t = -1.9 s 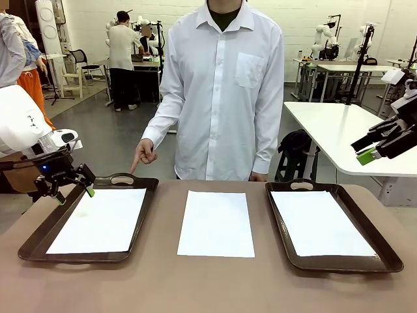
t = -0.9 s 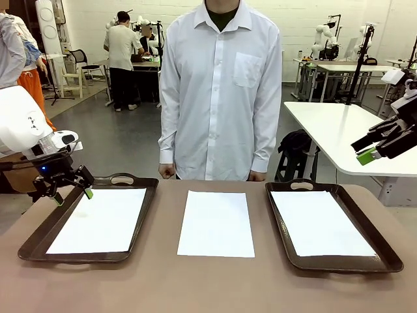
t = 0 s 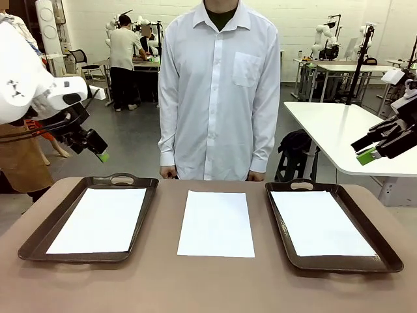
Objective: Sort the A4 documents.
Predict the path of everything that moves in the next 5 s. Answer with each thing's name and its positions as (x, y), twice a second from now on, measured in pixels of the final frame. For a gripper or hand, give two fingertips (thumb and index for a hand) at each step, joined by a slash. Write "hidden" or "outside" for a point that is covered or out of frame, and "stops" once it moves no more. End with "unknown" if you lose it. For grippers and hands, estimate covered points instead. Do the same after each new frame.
white A4 sheet: (216, 224) (216, 224) (216, 224) (216, 224) (216, 224) (216, 224) (217, 223) (219, 209) (223, 159) (227, 154) (225, 151)
hand on the left: (175, 176)/(171, 178) (175, 176)/(171, 178) (175, 176)/(171, 178) (175, 176)/(171, 179) (176, 175)/(172, 178) (178, 169)/(176, 180) (188, 189)/(185, 193) (192, 180)/(188, 182) (198, 150)/(193, 152) (200, 144)/(194, 147) (199, 141)/(194, 144)
hand on the right: (248, 180)/(252, 183) (248, 180)/(252, 183) (249, 180)/(252, 183) (249, 180)/(253, 183) (248, 180)/(252, 182) (248, 170)/(250, 176) (241, 183)/(245, 193) (239, 175)/(240, 182) (244, 153)/(251, 158) (243, 149)/(251, 152) (242, 146)/(250, 149)
robot's left gripper: (106, 159)/(84, 151) (77, 151)/(65, 140) (73, 153)/(63, 142) stops

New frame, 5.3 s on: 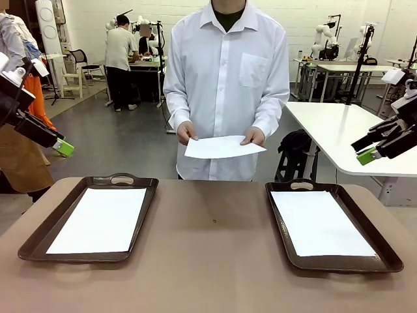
white A4 sheet: (223, 147) (231, 146) (226, 145) (221, 144) (216, 143) stops
hand on the left: (197, 140)/(191, 143) (154, 156)/(139, 166) (151, 157)/(134, 168) (147, 158)/(129, 170) (143, 160)/(124, 172) stops
hand on the right: (240, 143)/(248, 147) (250, 143)/(259, 145) (245, 142)/(254, 144) (240, 141)/(250, 143) (236, 140)/(246, 142) stops
robot's left gripper: (71, 152)/(63, 141) (71, 152)/(63, 141) (71, 152)/(63, 141) (71, 152)/(63, 141) (84, 146)/(74, 140) (123, 128)/(112, 141) (147, 120)/(139, 140) (165, 123)/(158, 145) (177, 120)/(173, 144) (186, 124)/(183, 149) (192, 125)/(189, 151)

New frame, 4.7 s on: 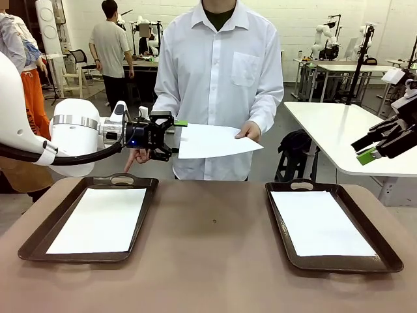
white A4 sheet: (214, 142) (214, 141) (214, 141) (214, 140) (215, 142) (216, 145) (199, 153) (200, 156) (189, 166) (156, 175) (129, 182)
hand on the right: (235, 137)/(245, 140) (235, 137)/(245, 140) (235, 136)/(245, 140) (235, 136)/(245, 140) (238, 135)/(246, 139) (242, 133)/(246, 138) (248, 171)/(252, 177) (252, 176)/(258, 178) stops
robot's left gripper: (188, 126)/(185, 151) (192, 124)/(190, 150) (196, 126)/(195, 146) (197, 131)/(197, 138) (197, 134)/(197, 135) (197, 135)/(197, 135) (196, 135)/(196, 135) (196, 135)/(196, 135) (183, 147)/(183, 147) (147, 155)/(147, 155) (125, 160)/(125, 160)

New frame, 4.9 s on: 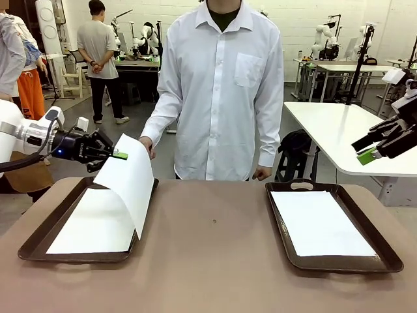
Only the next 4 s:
white A4 sheet: (130, 179) (123, 193) (114, 204) (108, 211) (104, 215) (102, 216) (100, 218) (99, 220) (98, 220)
hand on the left: (150, 158)/(132, 170) (148, 158)/(130, 170) (147, 158)/(128, 171) (147, 159)/(128, 171) (147, 159)/(128, 171) (147, 159)/(129, 172) (150, 157)/(135, 171) (165, 160)/(158, 170) (180, 170)/(179, 173)
robot's left gripper: (128, 159)/(128, 159) (117, 172)/(117, 172) (100, 187)/(100, 187) (91, 196)/(91, 196) (88, 198)/(88, 198) (88, 203)/(87, 204) (93, 200)/(76, 206) (92, 196)/(66, 203) (91, 191)/(63, 198)

